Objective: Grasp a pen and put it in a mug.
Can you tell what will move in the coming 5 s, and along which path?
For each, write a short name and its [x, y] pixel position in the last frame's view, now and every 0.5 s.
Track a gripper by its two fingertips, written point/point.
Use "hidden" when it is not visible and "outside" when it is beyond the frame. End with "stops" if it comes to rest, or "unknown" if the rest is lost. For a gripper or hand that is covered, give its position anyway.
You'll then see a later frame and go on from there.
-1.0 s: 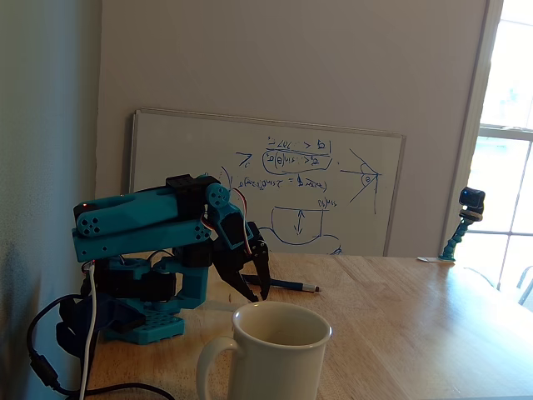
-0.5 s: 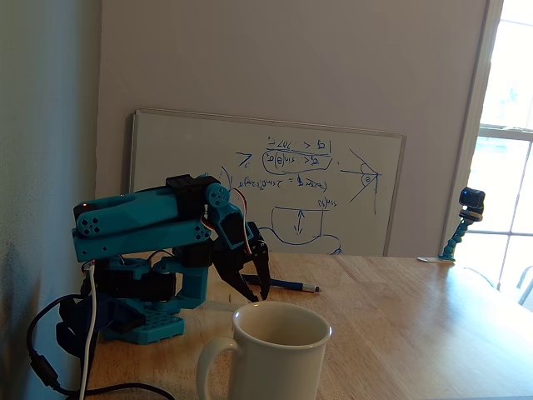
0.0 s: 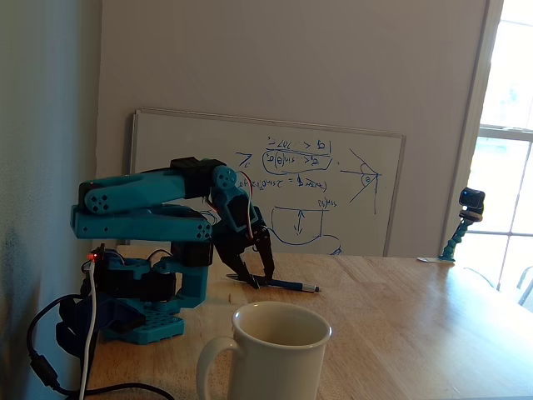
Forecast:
blue pen: [273, 283] [273, 283] [273, 283] [273, 283] [273, 283] [273, 283] [274, 284] [286, 262] [338, 240] [371, 213] [358, 183]
black robot gripper: [257, 288]/[268, 283] [276, 263]/[305, 259] [291, 256]/[307, 266] [304, 274]/[309, 284] [301, 287]/[305, 300] [301, 287]/[305, 295] [298, 285]/[299, 289] [311, 259]/[311, 264] [362, 225]/[361, 231] [389, 187]/[387, 192] [373, 149]/[367, 151]

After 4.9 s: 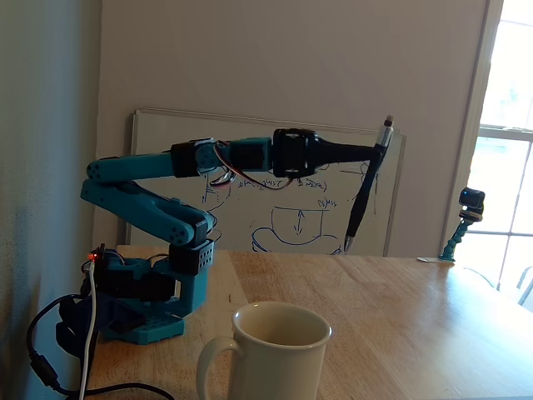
blue pen: [367, 185] [319, 174] [291, 281] [283, 335] [282, 364] [287, 360] stops
black robot gripper: [382, 152]/[377, 154] [336, 139]/[326, 141] [311, 248]/[301, 252] [329, 221]/[313, 222] [352, 200]/[342, 185] [376, 208]/[382, 172] [357, 237]/[366, 214] [324, 264]/[333, 248] [291, 291]/[300, 283] [260, 303]/[274, 301] [257, 303]/[272, 302]

